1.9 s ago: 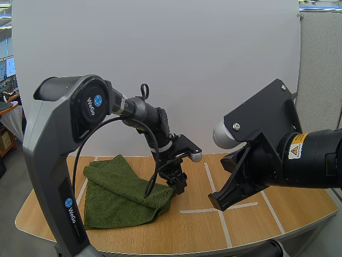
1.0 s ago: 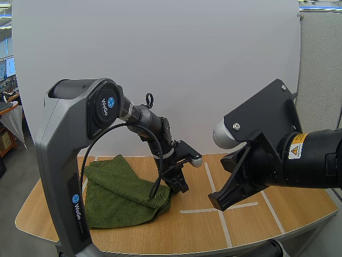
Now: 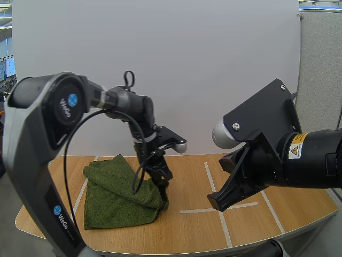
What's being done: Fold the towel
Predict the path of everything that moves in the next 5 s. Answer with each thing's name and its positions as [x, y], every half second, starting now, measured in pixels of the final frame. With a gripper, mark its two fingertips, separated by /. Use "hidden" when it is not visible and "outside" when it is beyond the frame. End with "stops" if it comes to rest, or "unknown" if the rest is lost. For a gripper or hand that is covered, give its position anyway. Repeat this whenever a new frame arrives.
green towel: [122, 193] [118, 194] [115, 195] [110, 196] [103, 198] [101, 198] stops
robot's left gripper: [156, 180]/[156, 180] [133, 180]/[133, 181] [110, 191]/[110, 191] [89, 198]/[89, 198] [78, 192]/[79, 192] [65, 192]/[65, 192] [64, 200]/[65, 201] [52, 180]/[69, 191] [57, 160]/[75, 169] [60, 156]/[78, 164] [60, 156]/[79, 162]
robot's right gripper: [221, 164]/[221, 164] [218, 164]/[218, 164] [217, 165]/[217, 165] [213, 165]/[213, 165] [212, 165]/[212, 165] [212, 165]/[212, 165] [212, 165]/[212, 165] [208, 166]/[208, 166] [183, 175]/[183, 175] [155, 174]/[155, 174] [134, 178]/[144, 177]

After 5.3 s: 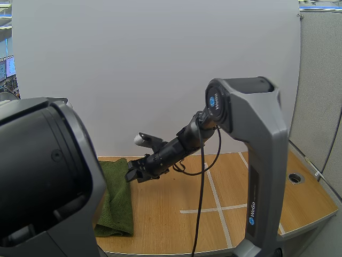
green towel: [99, 199] [99, 199] [99, 199] [101, 198] [139, 200] [167, 201] [171, 201] stops
robot's left gripper: [56, 149]/[76, 153] [56, 148]/[76, 152] [56, 148]/[76, 152] [56, 148]/[76, 152] [56, 148]/[76, 152] [58, 148]/[78, 151] [61, 143]/[80, 147] [70, 151]/[86, 155] [98, 150]/[110, 155] [108, 154]/[118, 160] [133, 161]/[140, 168]
robot's right gripper: [125, 179]/[138, 180] [118, 187]/[131, 187] [118, 185]/[130, 186] [122, 187]/[122, 187] [152, 184]/[153, 184] [190, 185]/[190, 185] [182, 178]/[197, 177] [185, 167]/[192, 166] [190, 193]/[190, 193] [187, 206]/[187, 206] [184, 212]/[184, 212]

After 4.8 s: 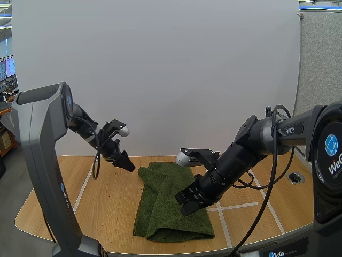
robot's left gripper: [128, 162]/[135, 169] [138, 161]/[145, 168] [142, 165]/[148, 171] [146, 167]/[149, 170] [150, 161]/[150, 161] [168, 147]/[168, 147] [162, 156]/[162, 156] [158, 154]/[159, 155] [154, 140]/[162, 145] [149, 156]/[158, 160] [156, 172]/[164, 176]
robot's right gripper: [184, 212]/[184, 212] [184, 212]/[184, 212] [183, 212]/[183, 212] [183, 212]/[183, 212] [182, 211]/[182, 211] [182, 211]/[182, 211] [181, 211]/[181, 211] [181, 211]/[181, 211] [181, 211]/[181, 211] [192, 203]/[192, 203] [188, 213]/[188, 213]

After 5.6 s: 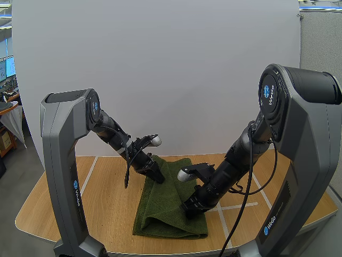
green towel: [170, 200] [169, 200] [169, 200] [169, 200] [169, 200] [169, 200] [168, 200] [165, 200] [161, 201] stops
robot's left gripper: [160, 179]/[165, 181] [150, 183]/[150, 183] [145, 185]/[145, 185] [138, 170]/[145, 173] [138, 198]/[145, 200] [140, 203]/[146, 206] [143, 204]/[143, 204] [135, 207]/[135, 207] [130, 207]/[130, 207] [128, 207]/[128, 208] [127, 192]/[137, 199]
robot's right gripper: [188, 218]/[188, 218] [188, 218]/[188, 218] [188, 218]/[188, 218] [189, 218]/[189, 218] [189, 218]/[189, 218] [189, 211]/[189, 211] [190, 197]/[190, 197] [190, 198]/[190, 198] [189, 208]/[189, 208] [185, 215]/[185, 215] [188, 211]/[188, 211]

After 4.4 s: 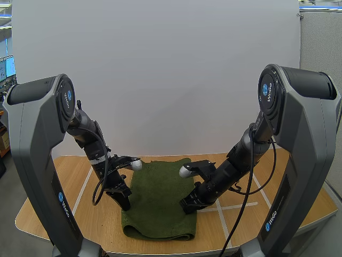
green towel: [160, 201] [160, 201] [160, 201] [160, 201] [160, 201] [160, 201] [160, 199] [163, 193] [161, 198] stops
robot's left gripper: [130, 207]/[130, 207] [128, 199]/[135, 203] [128, 179]/[139, 186] [136, 162]/[147, 166] [136, 158]/[147, 162] [142, 163]/[149, 165] [152, 155]/[152, 155] [175, 143]/[175, 143] [162, 158]/[162, 158] [159, 165]/[159, 165] [154, 163]/[155, 164]
robot's right gripper: [185, 215]/[185, 215] [185, 214]/[185, 214] [190, 192]/[190, 192] [188, 186]/[188, 186] [188, 179]/[188, 179] [187, 184]/[187, 184] [191, 186]/[191, 186] stops

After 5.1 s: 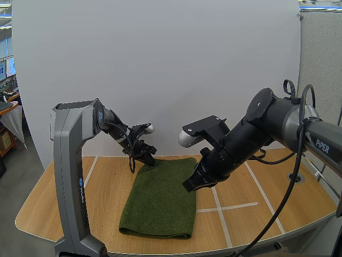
robot's left gripper: [154, 163]/[156, 164] [149, 150]/[160, 151] [149, 155]/[157, 156] [135, 176]/[143, 178] [132, 198]/[140, 201] [132, 213]/[138, 216] [131, 216]/[137, 219] [134, 211]/[138, 213] [133, 201]/[137, 203] [133, 197]/[136, 199] [133, 197]/[136, 199]
robot's right gripper: [191, 186]/[191, 186] [191, 184]/[191, 184] [197, 174]/[197, 174] [192, 187]/[192, 187] [186, 207]/[186, 207] [185, 223]/[185, 223] [191, 225]/[191, 225] [190, 178]/[190, 178] [194, 159]/[195, 159] [188, 158]/[204, 160] [183, 161]/[198, 166]

